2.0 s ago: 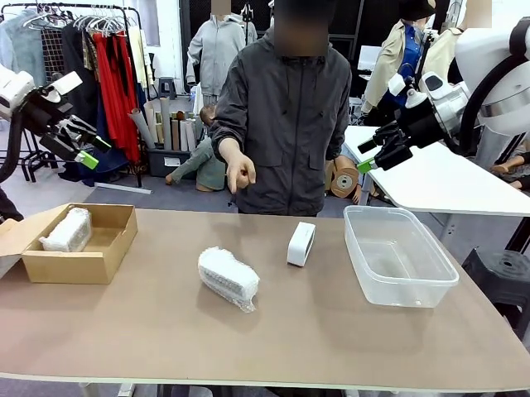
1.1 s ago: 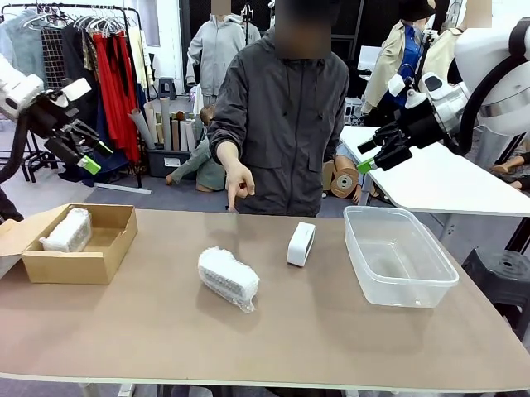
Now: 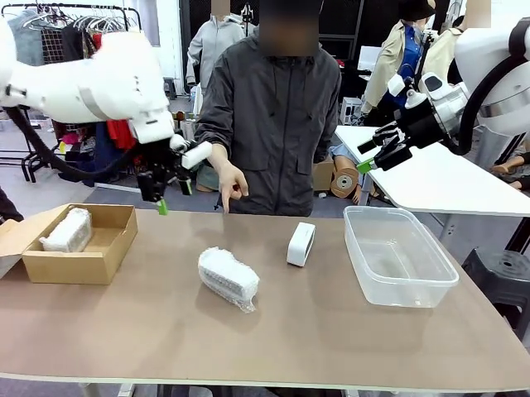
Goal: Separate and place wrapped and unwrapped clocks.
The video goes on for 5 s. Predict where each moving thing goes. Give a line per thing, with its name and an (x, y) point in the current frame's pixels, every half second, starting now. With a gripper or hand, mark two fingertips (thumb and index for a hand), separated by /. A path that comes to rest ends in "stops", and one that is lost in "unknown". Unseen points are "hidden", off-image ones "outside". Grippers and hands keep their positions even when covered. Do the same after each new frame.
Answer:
bubble-wrapped clock: (229, 278) (229, 278) (229, 278) (229, 278) (229, 278) (229, 278) (229, 278) (229, 278) (229, 278) (231, 277) (226, 255)
robot's left gripper: (161, 212)/(185, 194) (184, 222)/(205, 202) (188, 223)/(210, 202) (219, 238)/(240, 216) (229, 270)/(252, 247) (213, 275)/(238, 253) (213, 274)/(236, 251) (214, 279)/(237, 256) (213, 286)/(236, 264) (220, 284)/(237, 267) (218, 267)/(232, 254)

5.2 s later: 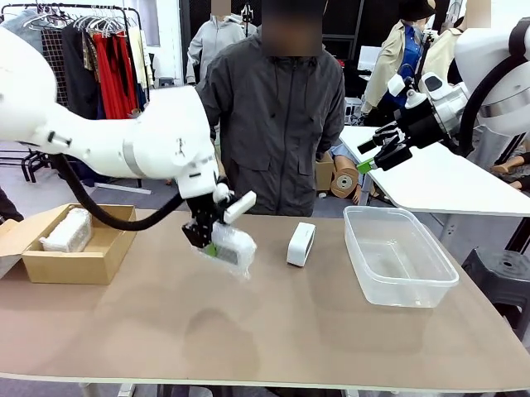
bubble-wrapped clock: (224, 246) (230, 196) (232, 172) (232, 173) (223, 170) (177, 157) (128, 154) (86, 167) (74, 174) (76, 180) (81, 193)
robot's left gripper: (215, 255)/(229, 243) (226, 203)/(237, 190) (222, 175)/(235, 162) (223, 178)/(236, 165) (223, 178)/(236, 165) (196, 168)/(201, 155) (126, 160)/(116, 148) (91, 180)/(73, 170) (85, 183)/(66, 174) (86, 184)/(66, 176) (92, 194)/(70, 191)

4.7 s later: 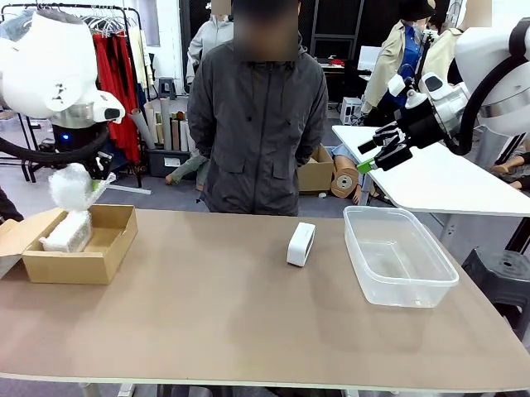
bubble-wrapped clock: (78, 185) (84, 198) (86, 211) (94, 222) (97, 229) (97, 234) (98, 238) stops
robot's left gripper: (91, 188)/(69, 182) (95, 199)/(73, 196) (98, 214)/(79, 211) (106, 223)/(88, 220) (108, 234)/(91, 230) (109, 246)/(91, 243) (110, 247)/(92, 244) (114, 244)/(82, 238) (115, 229)/(81, 223) (114, 222)/(79, 217) (115, 224)/(80, 219)

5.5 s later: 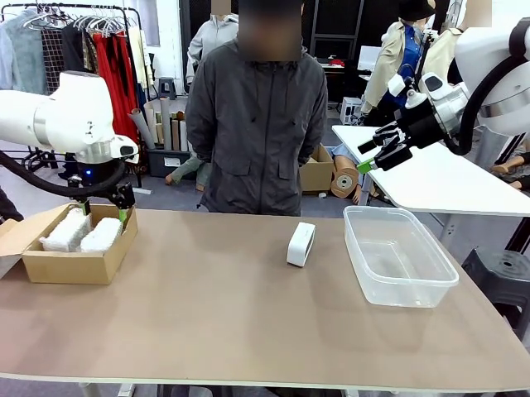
hand on the right: outside outside outside outside outside outside (303, 218)/(308, 225) (309, 204)/(316, 210) (306, 173)/(317, 184) (295, 167)/(308, 187) (288, 175)/(301, 200)
robot's left gripper: (121, 220)/(88, 214) (141, 200)/(121, 191) (131, 175)/(135, 163) (116, 151)/(130, 137) (102, 150)/(119, 134) stops

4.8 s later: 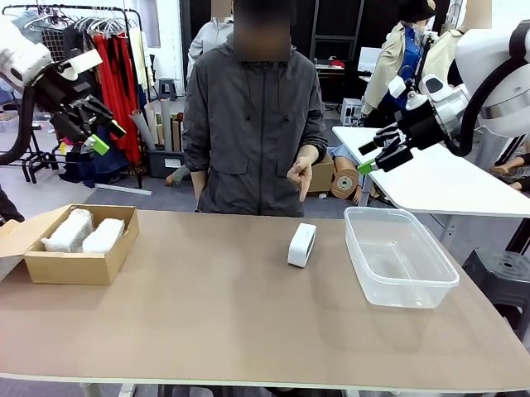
hand on the left: outside outside outside outside outside outside outside (219, 211)/(217, 218) (224, 211)/(222, 218) (230, 211)/(229, 218) (232, 211)/(230, 218)
hand on the right: (288, 175)/(301, 201) (288, 175)/(301, 200) (289, 175)/(300, 199) (289, 174)/(300, 198) (289, 174)/(300, 198) (290, 174)/(301, 198) (294, 173)/(305, 198) (297, 171)/(306, 196) (301, 180)/(313, 200) (306, 193)/(321, 207) (329, 191)/(338, 201)
robot's right gripper: (360, 152)/(360, 169) (360, 152)/(360, 169) (345, 151)/(340, 165) (342, 147)/(324, 157) (371, 159)/(347, 168) (379, 162)/(355, 172) (365, 160)/(332, 164) (347, 162)/(312, 160) (328, 180)/(297, 175) (322, 206)/(291, 200) (318, 222)/(287, 216)

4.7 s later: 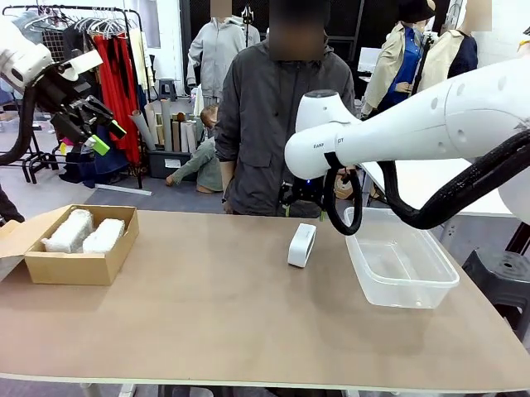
unwrapped white clock: (301, 244) (301, 244) (301, 244) (301, 244) (301, 244) (301, 245) (302, 244) (303, 234) (309, 218) (310, 194) (309, 190)
hand on the right: (325, 190)/(335, 203) (331, 191)/(341, 201) (336, 192)/(345, 199) (339, 195)/(349, 201) (342, 197)/(352, 204) (343, 198)/(353, 205) (342, 198)/(351, 205) (336, 198)/(344, 202) outside outside outside
robot's right gripper: (321, 217)/(290, 212) (318, 223)/(287, 217) (319, 222)/(288, 216) (321, 231)/(291, 224) (318, 241)/(289, 233) (317, 245)/(290, 237) (311, 245)/(296, 241) (311, 234)/(295, 231) (318, 216)/(299, 215) (317, 192)/(297, 194) (318, 180)/(297, 182)

